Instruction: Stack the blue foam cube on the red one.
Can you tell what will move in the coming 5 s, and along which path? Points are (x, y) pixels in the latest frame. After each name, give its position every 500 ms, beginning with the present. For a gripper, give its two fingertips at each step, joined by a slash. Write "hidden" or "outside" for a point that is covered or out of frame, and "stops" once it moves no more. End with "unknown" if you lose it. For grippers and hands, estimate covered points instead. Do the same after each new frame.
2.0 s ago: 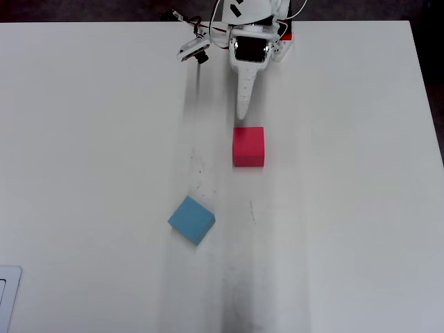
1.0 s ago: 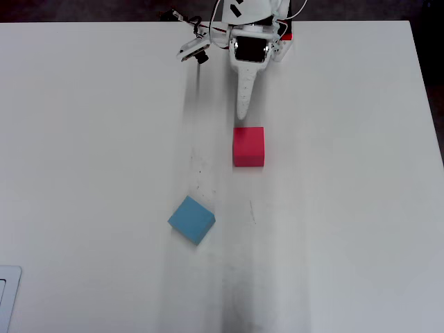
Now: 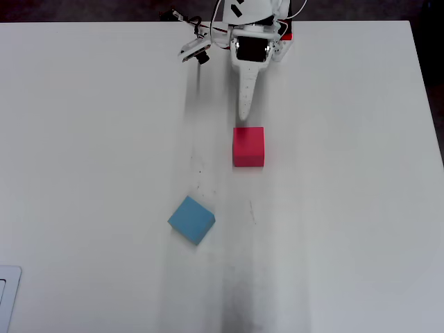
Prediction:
blue foam cube: (191, 220) (191, 220) (191, 220) (191, 220) (191, 220) (191, 220) (191, 220) (191, 223) (192, 225) (216, 184) (233, 160)
gripper: (246, 111)/(243, 115) (249, 111)/(246, 116) (237, 109)/(228, 114) (206, 129)/(186, 134) (201, 173)/(174, 184) (214, 204)/(181, 221) (215, 210)/(186, 225) (205, 214)/(184, 224) (204, 216)/(191, 222) (217, 181)/(203, 186) (244, 128)/(235, 136)

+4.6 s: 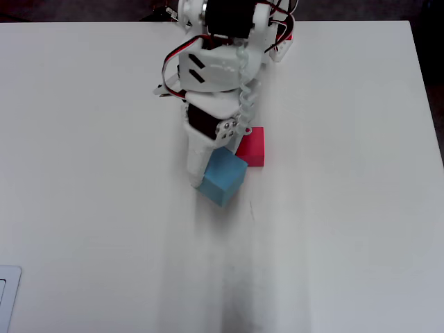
blue foam cube: (221, 176) (236, 156) (251, 135) (258, 123) (252, 125) (245, 127) (236, 130) (239, 134) (242, 136) (243, 133) (243, 131)
gripper: (225, 167)/(211, 173) (245, 123)/(237, 131) (268, 110)/(264, 118) (259, 110)/(256, 119) (257, 113)/(254, 121) (242, 118)/(238, 125) (228, 126)/(222, 136) (231, 129)/(225, 140) (237, 125)/(232, 135) (238, 120)/(233, 129) (239, 116)/(234, 124)

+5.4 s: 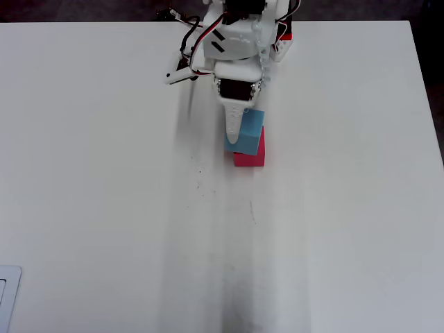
gripper: (239, 117)/(235, 125) (238, 118)/(232, 127) (235, 117)/(227, 132) (243, 106)/(235, 119) (250, 84)/(246, 89) (247, 92)/(245, 93) (248, 103)/(247, 104) (249, 112)/(248, 112) (252, 117)/(251, 118) stops

